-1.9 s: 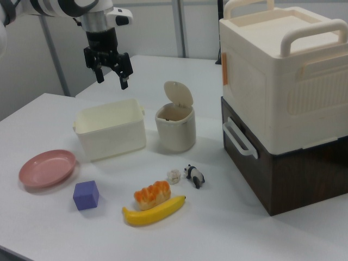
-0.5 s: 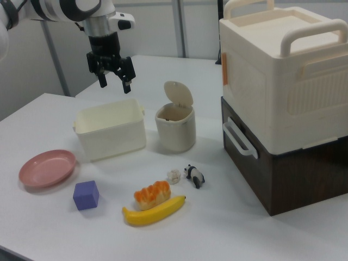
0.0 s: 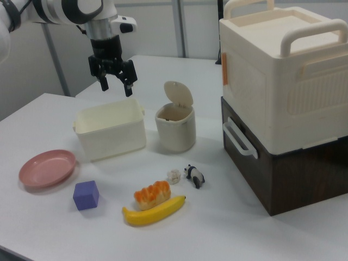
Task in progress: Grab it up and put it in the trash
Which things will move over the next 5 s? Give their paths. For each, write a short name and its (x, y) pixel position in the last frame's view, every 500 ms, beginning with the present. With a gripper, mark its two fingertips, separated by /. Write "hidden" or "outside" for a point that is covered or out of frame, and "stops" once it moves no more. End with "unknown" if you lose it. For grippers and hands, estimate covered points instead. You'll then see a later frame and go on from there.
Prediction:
gripper: (129, 95)/(107, 91) (133, 101)/(112, 96) (133, 100)/(112, 95) (133, 99)/(111, 95) (134, 98)/(112, 94) (160, 120)/(139, 116) (181, 149)/(160, 146) (181, 163)/(161, 160) (174, 167)/(155, 164) (179, 177)/(160, 173) (182, 176)/(164, 173)

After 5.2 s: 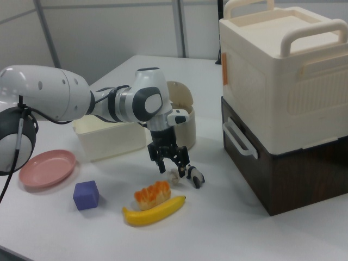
crumpled white paper ball: (174, 176) (174, 176) (169, 162) (163, 145) (157, 128) (164, 112) (167, 103) hidden hidden hidden hidden
gripper: (182, 176)/(164, 173) (181, 180)/(168, 178) (179, 181)/(173, 179) (178, 164)/(173, 163) (157, 131)/(151, 131) (164, 111)/(159, 110) (169, 108)/(165, 107) (178, 113)/(169, 110) (179, 106)/(161, 102) (164, 118)/(146, 116) (139, 91)/(120, 88)

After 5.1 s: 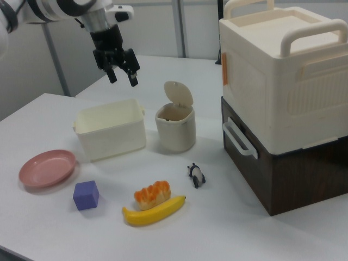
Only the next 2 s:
gripper: (135, 85)/(116, 83) (127, 79)/(108, 74) (121, 81)/(102, 74) (124, 85)/(105, 78) (122, 85)/(103, 78)

